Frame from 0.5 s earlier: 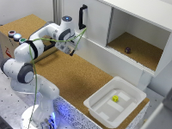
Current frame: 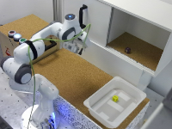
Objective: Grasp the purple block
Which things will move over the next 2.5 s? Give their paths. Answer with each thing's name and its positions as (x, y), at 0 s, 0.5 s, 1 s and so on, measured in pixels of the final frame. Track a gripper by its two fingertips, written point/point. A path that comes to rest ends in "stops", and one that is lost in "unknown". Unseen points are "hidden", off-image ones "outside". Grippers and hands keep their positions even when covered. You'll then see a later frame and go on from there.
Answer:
gripper: (85, 47)/(77, 44) (101, 51)/(92, 48) (113, 47)/(104, 43) (123, 47)/(115, 42) (128, 47)/(120, 43) (130, 49)/(122, 45)

